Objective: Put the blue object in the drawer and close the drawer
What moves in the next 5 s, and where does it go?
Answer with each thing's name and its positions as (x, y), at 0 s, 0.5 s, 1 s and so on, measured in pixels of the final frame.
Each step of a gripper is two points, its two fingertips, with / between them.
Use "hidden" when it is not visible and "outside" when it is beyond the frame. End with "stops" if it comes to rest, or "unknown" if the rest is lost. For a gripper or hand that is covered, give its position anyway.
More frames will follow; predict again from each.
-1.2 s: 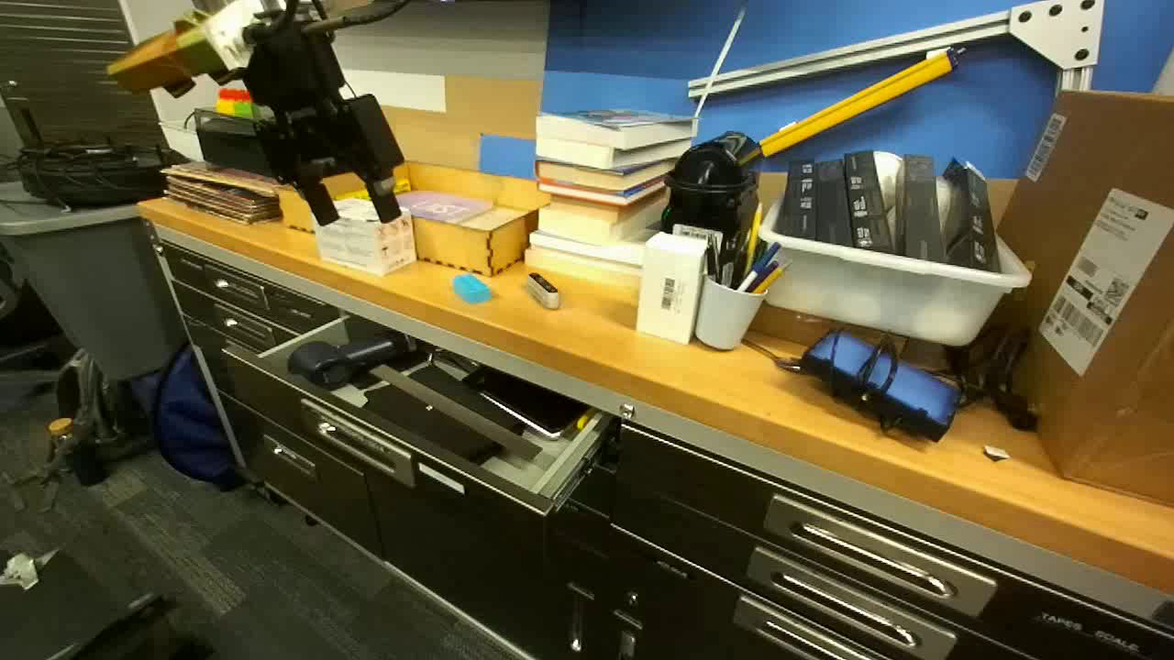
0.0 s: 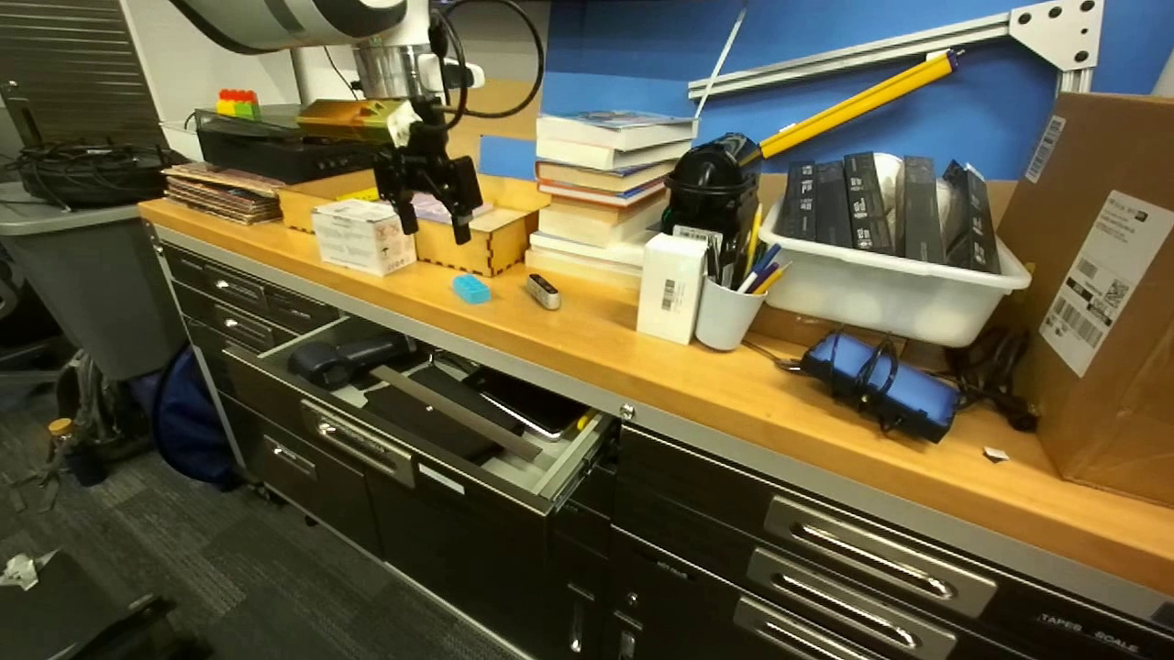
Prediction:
blue toy block: (471, 290) (471, 290) (471, 289) (468, 287) (474, 283) (448, 316) (426, 357) (426, 400) (426, 400) (426, 400) (446, 385)
gripper: (465, 243)/(416, 235) (476, 276)/(432, 261) (480, 290)/(440, 273) (487, 299)/(454, 284) (495, 294)/(470, 283) (468, 314)/(442, 301) (444, 373)/(420, 357) (440, 395)/(409, 371) (420, 407)/(388, 380) (385, 476)/(356, 440) (407, 485)/(381, 449)

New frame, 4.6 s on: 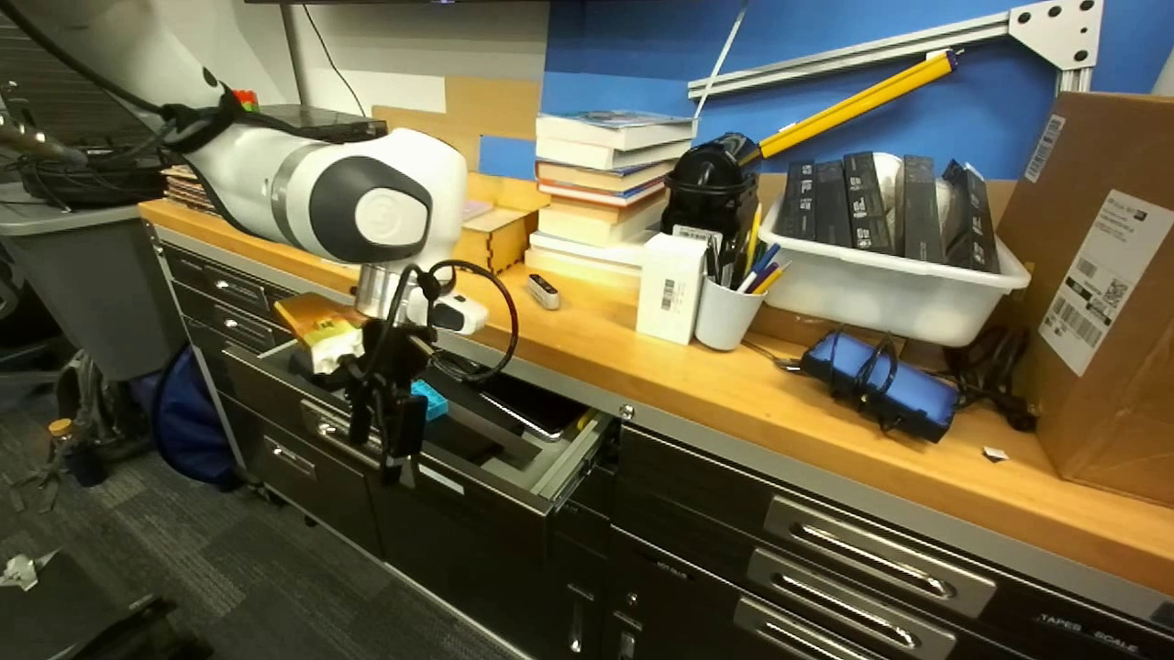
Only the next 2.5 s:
blue toy block: (426, 400) (451, 381) (466, 370) hidden hidden hidden
black drawer with silver handle: (420, 424) (445, 411) (462, 402) (466, 400) stops
gripper: (387, 483)/(358, 446) (417, 477)/(392, 441) (463, 436)/(440, 405) (465, 394)/(441, 368) (416, 327)/(386, 303) (357, 263)/(320, 241)

